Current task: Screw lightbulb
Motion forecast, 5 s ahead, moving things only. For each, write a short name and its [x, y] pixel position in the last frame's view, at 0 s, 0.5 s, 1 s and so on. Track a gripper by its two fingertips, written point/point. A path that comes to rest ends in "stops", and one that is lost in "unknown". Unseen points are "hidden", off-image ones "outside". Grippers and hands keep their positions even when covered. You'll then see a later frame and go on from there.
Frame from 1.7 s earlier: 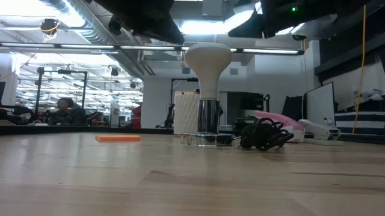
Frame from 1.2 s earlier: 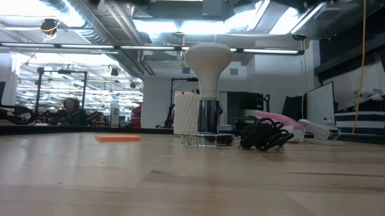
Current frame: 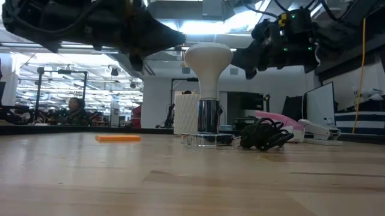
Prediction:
robot's left gripper: [185, 40]/[185, 40] [193, 42]/[193, 42] [193, 43]/[193, 42] [192, 46]/[192, 46] [192, 48]/[192, 48] [191, 50]/[191, 50] [190, 51]/[190, 51] [188, 53]/[188, 53] [185, 56]/[185, 56] [185, 55]/[185, 55] [185, 46]/[185, 46]
robot's right gripper: [224, 58]/[224, 59] [226, 61]/[226, 61] [220, 65]/[220, 65] [222, 63]/[222, 63] [221, 60]/[221, 60] [222, 61]/[222, 61] [226, 63]/[225, 63] [229, 62]/[229, 62] [234, 64]/[234, 64] [232, 77]/[231, 77] [228, 65]/[228, 65]

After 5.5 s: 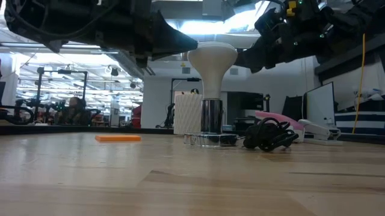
robot's left gripper: [196, 45]/[196, 45] [195, 48]/[195, 48] [192, 50]/[192, 50] [188, 56]/[188, 55] [182, 39]/[182, 39] [194, 25]/[194, 25] [193, 43]/[193, 43] [194, 47]/[194, 47] [191, 49]/[191, 49] [192, 50]/[192, 50] [192, 34]/[192, 34]
robot's right gripper: [228, 60]/[228, 61] [230, 58]/[230, 59] [233, 55]/[232, 55] [237, 46]/[237, 46] [233, 34]/[233, 34] [228, 49]/[228, 49] [227, 60]/[227, 60] [228, 60]/[228, 60] [233, 55]/[233, 56] [236, 56]/[235, 56] [238, 42]/[238, 43]

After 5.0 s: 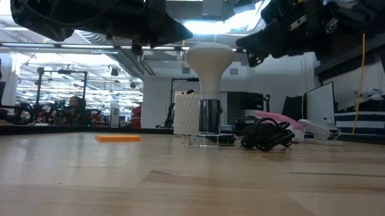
robot's left gripper: [192, 34]/[192, 34] [193, 32]/[193, 32] [194, 49]/[194, 49] [194, 52]/[194, 52] [190, 58]/[190, 58] [186, 50]/[186, 50] [187, 35]/[187, 35] [189, 33]/[189, 33] [199, 51]/[199, 51] stops
robot's right gripper: [238, 42]/[238, 43] [231, 48]/[231, 48] [227, 54]/[227, 54] [229, 54]/[228, 54] [234, 42]/[233, 42] [229, 23]/[229, 23] [233, 51]/[233, 51] [235, 52]/[235, 52] [236, 51]/[236, 51] [231, 46]/[231, 46] [226, 55]/[226, 55]

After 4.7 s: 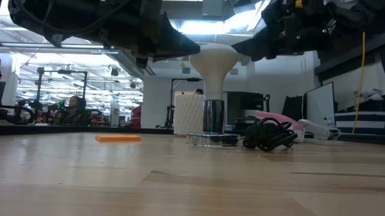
bundled black power cord: [269, 135] [269, 135] [269, 135] [267, 135] [264, 135] [259, 134] [259, 134] [259, 134] [257, 134] [254, 134] [254, 134]
robot's left gripper: [199, 50]/[199, 50] [199, 51]/[199, 51] [196, 53]/[196, 53] [196, 55]/[196, 55] [187, 59]/[187, 59] [185, 59]/[185, 59] [178, 45]/[178, 45] [197, 46]/[197, 46] [193, 52]/[193, 52] [189, 54]/[189, 54] [192, 39]/[192, 39]
robot's right gripper: [231, 47]/[231, 48] [227, 56]/[226, 56] [230, 59]/[230, 59] [229, 59]/[229, 59] [236, 52]/[236, 52] [233, 48]/[233, 48] [234, 27]/[234, 28] [227, 52]/[227, 52] [229, 49]/[229, 49] [228, 35]/[228, 35] [235, 25]/[235, 25]

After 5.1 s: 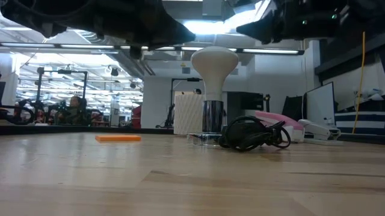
chrome lamp socket base: [212, 125] [212, 125] [212, 125] [207, 125] [205, 125] stops
bundled black power cord: [254, 134] [254, 134] [250, 134] [232, 134] [204, 133] [199, 133] [199, 133] [199, 133] [199, 133] [189, 133] [187, 133]
robot's left gripper: [194, 38]/[194, 38] [197, 55]/[197, 55] [197, 58]/[197, 58] [189, 60]/[189, 60] [184, 64]/[184, 64] [175, 45]/[175, 45] [194, 38]/[194, 38] [195, 48]/[195, 48] [192, 53]/[192, 53] [187, 57]/[187, 57] [182, 61]/[182, 61]
robot's right gripper: [237, 29]/[237, 29] [228, 58]/[228, 58] [226, 66]/[226, 66] [228, 69]/[228, 69] [237, 62]/[237, 62] [235, 32]/[235, 32] [231, 53]/[230, 53] [227, 60]/[227, 60] [228, 59]/[228, 59] [230, 53]/[230, 53] [228, 36]/[228, 36]

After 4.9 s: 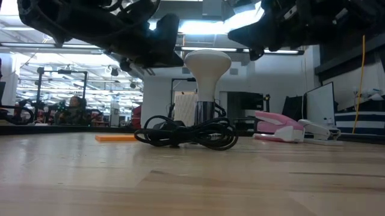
bundled black power cord: [187, 133] [187, 133] [187, 133] [186, 133] [185, 133] [184, 133] [183, 133] [174, 132] [165, 132] [156, 131] [156, 131]
robot's left gripper: [183, 63]/[183, 63] [183, 53]/[183, 53] [189, 59]/[189, 59] [188, 61]/[188, 61] [184, 65]/[184, 65] [178, 59]/[178, 59] [186, 39]/[186, 39] [189, 59]/[189, 59] [186, 63]/[186, 63] [183, 69]/[183, 69] [172, 54]/[172, 54]
robot's right gripper: [229, 35]/[229, 35] [229, 37]/[229, 37] [225, 59]/[225, 59] [225, 61]/[225, 62] [228, 50]/[228, 50] [225, 31]/[225, 31] [228, 39]/[228, 39] [226, 60]/[226, 60] [227, 58]/[227, 59] [228, 56]/[228, 57] [230, 45]/[230, 45]

